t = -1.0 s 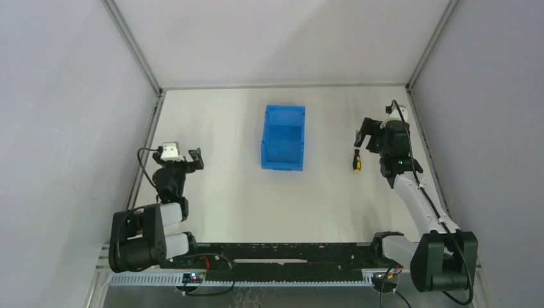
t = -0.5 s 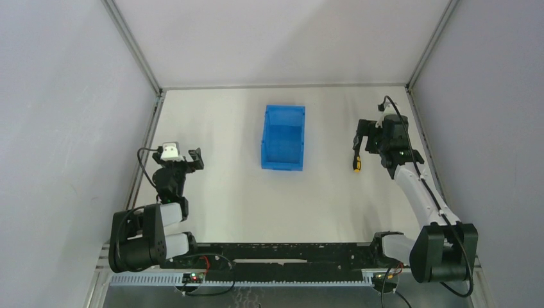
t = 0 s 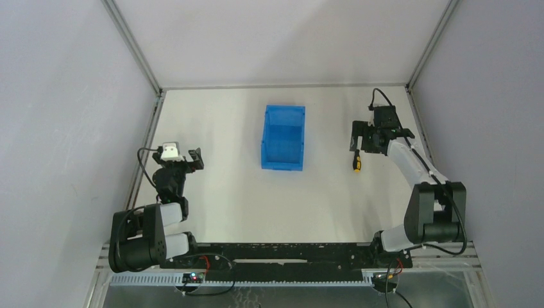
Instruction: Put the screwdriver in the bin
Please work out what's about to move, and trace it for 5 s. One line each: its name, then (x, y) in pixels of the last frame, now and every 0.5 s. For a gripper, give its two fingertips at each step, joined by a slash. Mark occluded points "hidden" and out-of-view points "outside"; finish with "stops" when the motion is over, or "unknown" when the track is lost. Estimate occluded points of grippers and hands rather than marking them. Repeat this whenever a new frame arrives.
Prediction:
black and yellow screwdriver: (357, 155) (357, 155) (358, 155) (359, 149) (357, 127) (350, 99) (330, 87) (307, 95) (293, 111) (290, 123) (288, 131)
right gripper: (352, 151)/(368, 152) (349, 161)/(368, 162) (354, 162)/(362, 162) (355, 157)/(362, 157) (353, 137)/(361, 137) (346, 112)/(354, 112) (326, 102)/(334, 102) (304, 109)/(311, 110) (289, 124)/(297, 124) (285, 134)/(294, 134) (283, 140)/(291, 140)

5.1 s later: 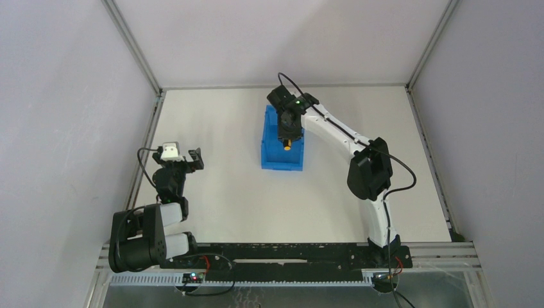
black and yellow screwdriver: (287, 132) (287, 138) (285, 143) stops
right gripper: (283, 141)/(291, 141) (283, 147)/(290, 147) (281, 152)/(288, 152) (280, 153)/(288, 153) (279, 153)/(289, 153) (274, 153)/(293, 153) (269, 140)/(294, 141) (270, 122)/(296, 123) (298, 104)/(316, 106) (343, 119)/(359, 123) (353, 146)/(368, 151)

